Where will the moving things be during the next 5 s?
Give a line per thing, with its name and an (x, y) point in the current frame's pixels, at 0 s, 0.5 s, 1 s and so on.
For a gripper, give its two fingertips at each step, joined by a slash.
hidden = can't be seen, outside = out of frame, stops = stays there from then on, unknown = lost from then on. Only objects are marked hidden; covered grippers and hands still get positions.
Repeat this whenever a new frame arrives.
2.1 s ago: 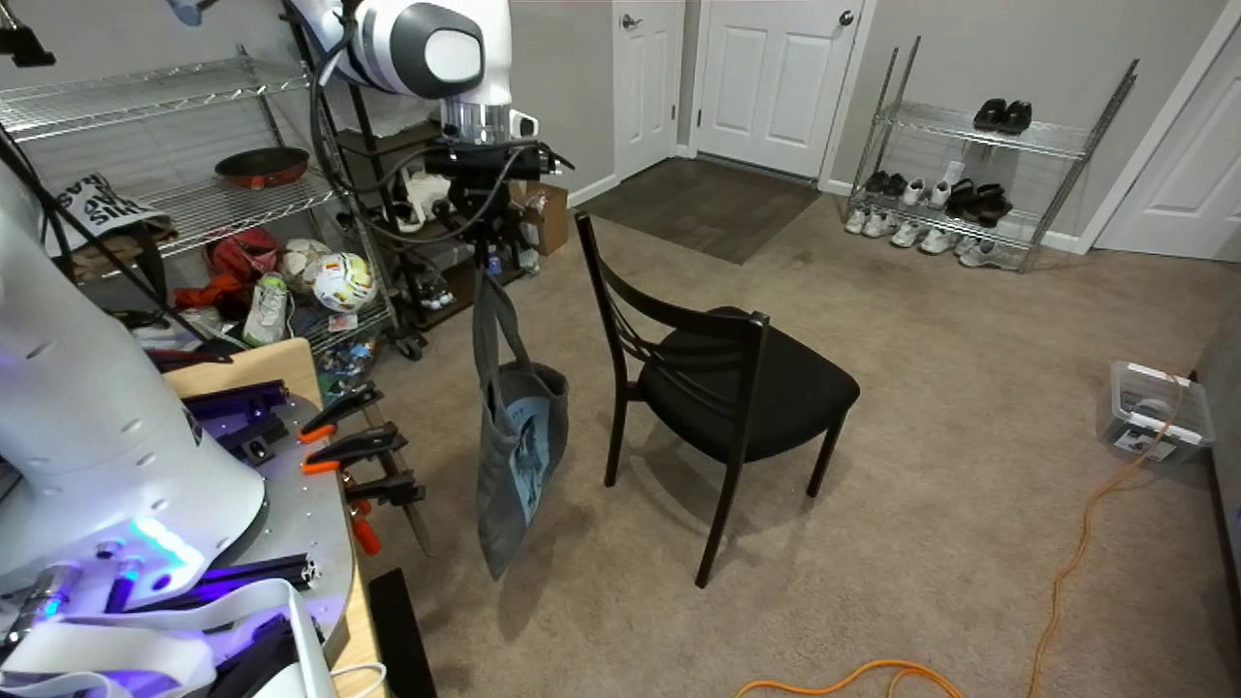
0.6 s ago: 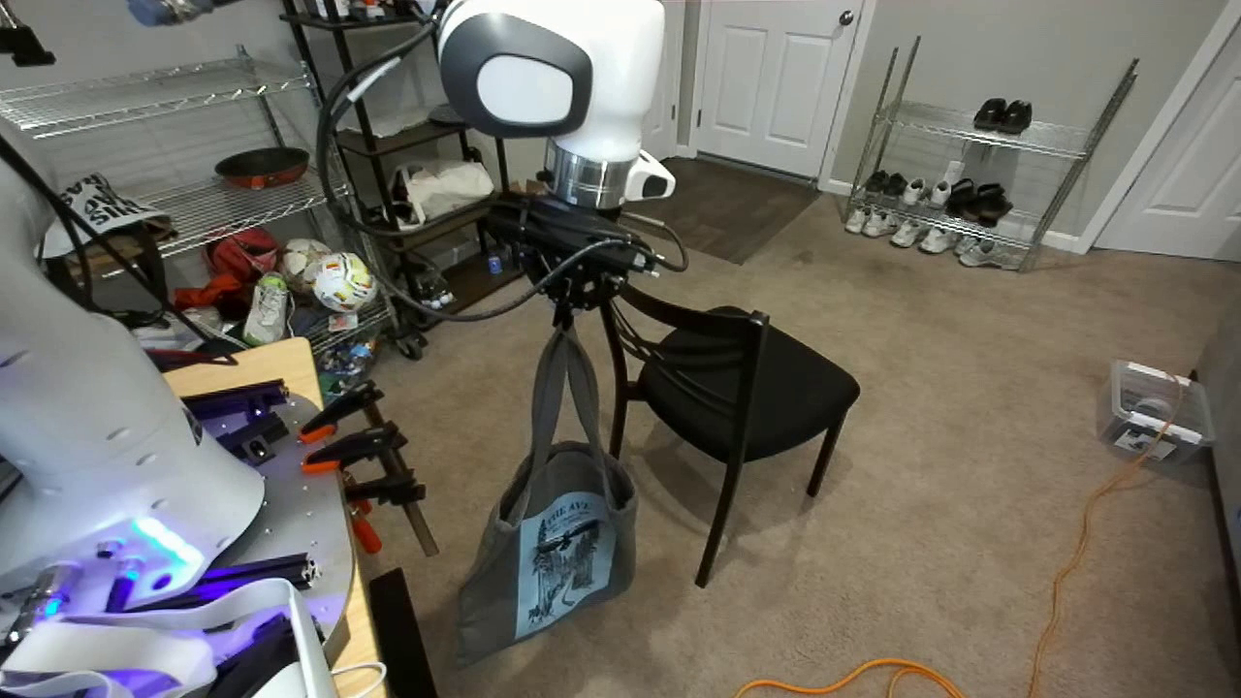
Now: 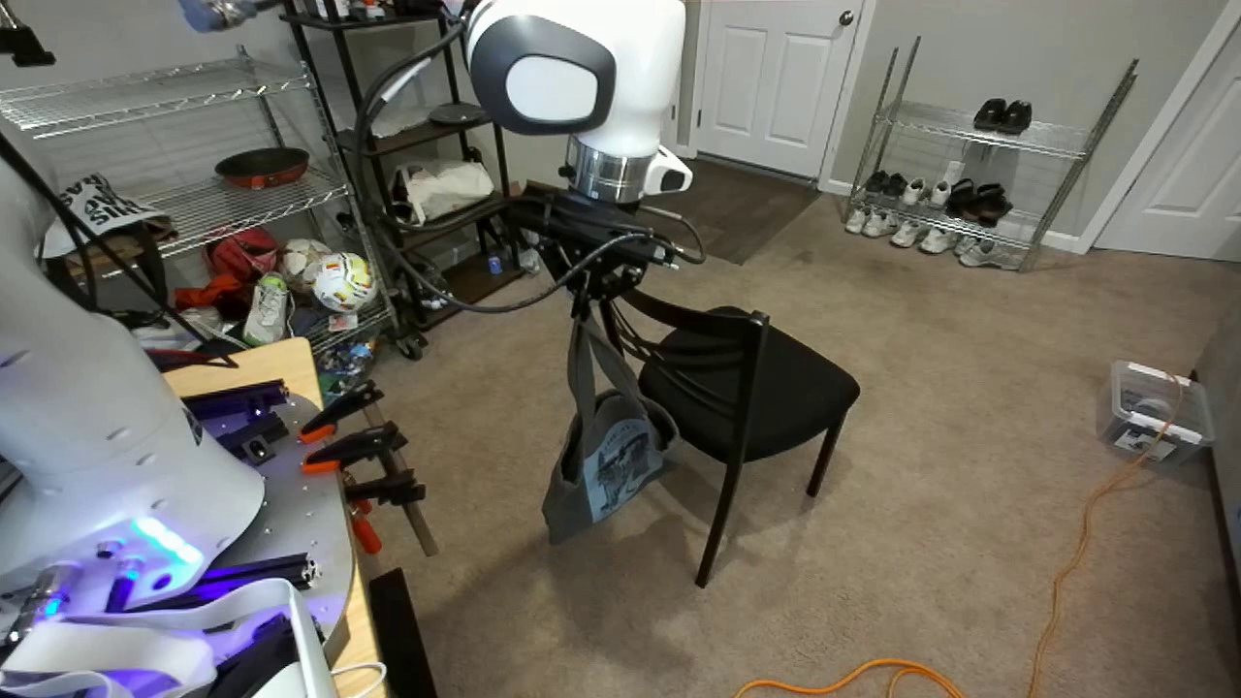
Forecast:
gray tote bag with blue print: (607, 446) (575, 493) (574, 533) (589, 569) (622, 591) (670, 589) (710, 571) (747, 502) (752, 479) (767, 500) (772, 446)
gripper: (582, 318)/(578, 316) (582, 318)/(578, 316) (583, 324)/(579, 322) (604, 368)/(599, 366) (635, 401)/(630, 399) (694, 422)/(689, 419) (751, 394)/(745, 393) (781, 339)/(775, 339) (815, 305)/(809, 305) (819, 293)/(814, 293) (821, 290)/(816, 291)

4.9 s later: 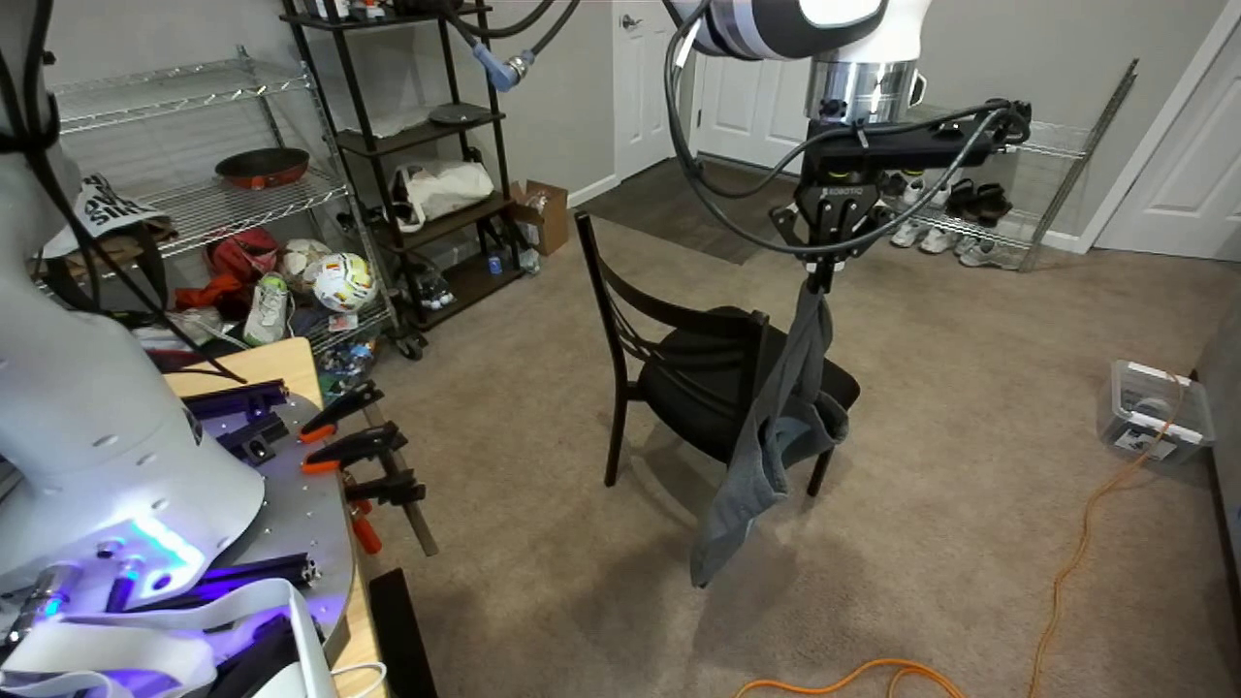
gray tote bag with blue print: (774, 442) (759, 473) (769, 459) (781, 449) (794, 443) (785, 421) (783, 418) (796, 414) (793, 406) stops
gripper: (821, 291)/(815, 292) (819, 289)/(814, 289) (819, 289)/(814, 289) (825, 289)/(820, 289) (845, 265)/(841, 266) (822, 233)/(818, 234) (848, 233)/(844, 234) (834, 218)/(830, 219) (827, 194)/(825, 195) (840, 208)/(838, 210) (820, 205)/(818, 206)

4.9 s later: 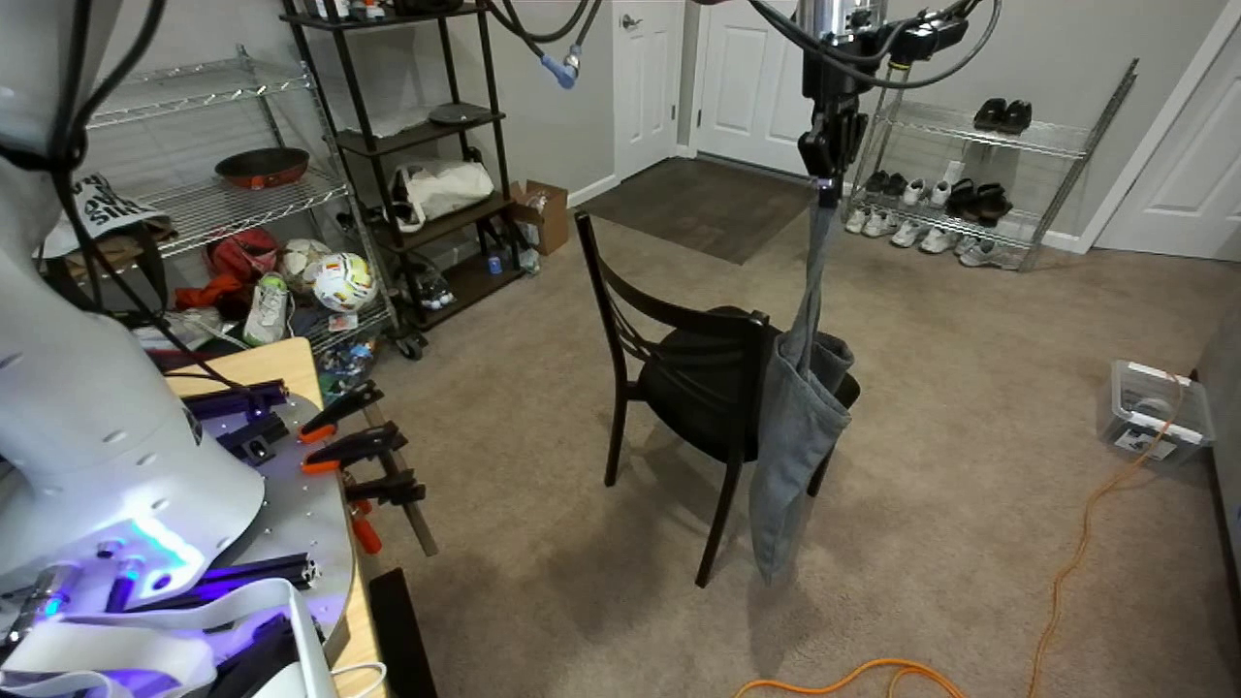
gray tote bag with blue print: (797, 409) (762, 408) (762, 414) (749, 431) (732, 461) (743, 470) (776, 459) (784, 470) (799, 463) (802, 469) (796, 442)
gripper: (832, 206)/(830, 207) (764, 216)/(762, 216) (739, 223)/(738, 224) (781, 238)/(780, 238) (782, 245)/(780, 245) (790, 245)/(788, 245) (815, 229)/(813, 230) (845, 239)/(842, 240) (868, 243)/(864, 243) (870, 238)/(867, 238) (856, 231)/(852, 232)

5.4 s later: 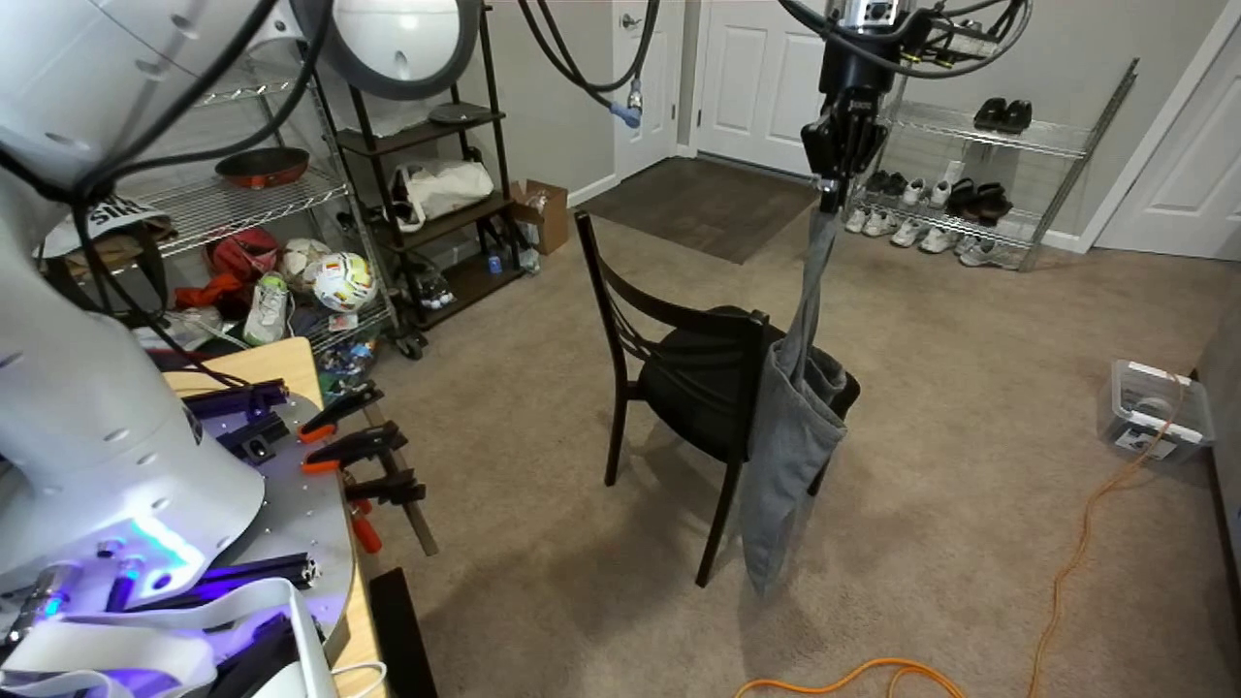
gray tote bag with blue print: (791, 421) (780, 411) (773, 405) (773, 401) (778, 399) (781, 412) (772, 388) (774, 390) (780, 407) stops
gripper: (834, 213)/(831, 213) (796, 188)/(794, 189) (806, 195)/(803, 195) (789, 186)/(787, 186) (798, 187)/(797, 187) (830, 201)/(829, 201) (773, 167)/(772, 167) (775, 174)/(774, 174) (825, 202)/(823, 203) stops

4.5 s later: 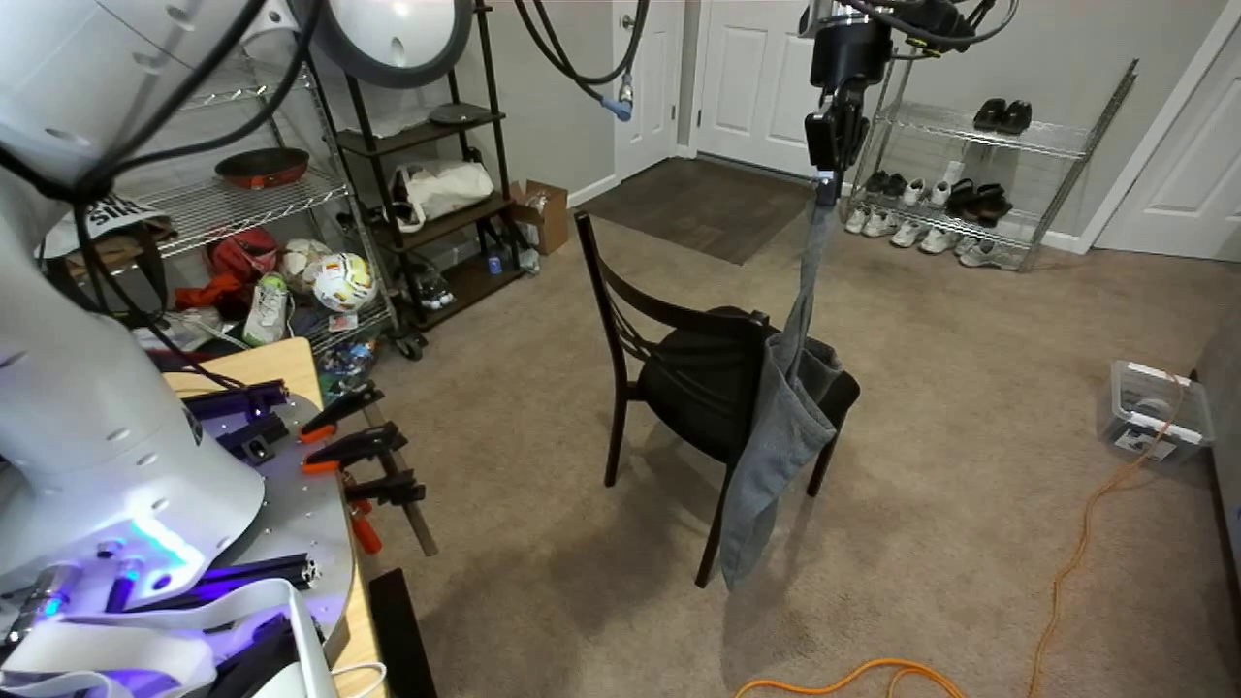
gray tote bag with blue print: (779, 415) (779, 411) (773, 402) (772, 398) (778, 406) (754, 403) (731, 398) (727, 399) (723, 401) (723, 427) (716, 448)
gripper: (830, 205)/(828, 206) (819, 207)/(817, 207) (784, 190)/(782, 190) (769, 190)/(768, 190) (813, 201)/(812, 202) (765, 206)/(764, 207) (700, 204)/(699, 204) (694, 214)/(694, 214) stops

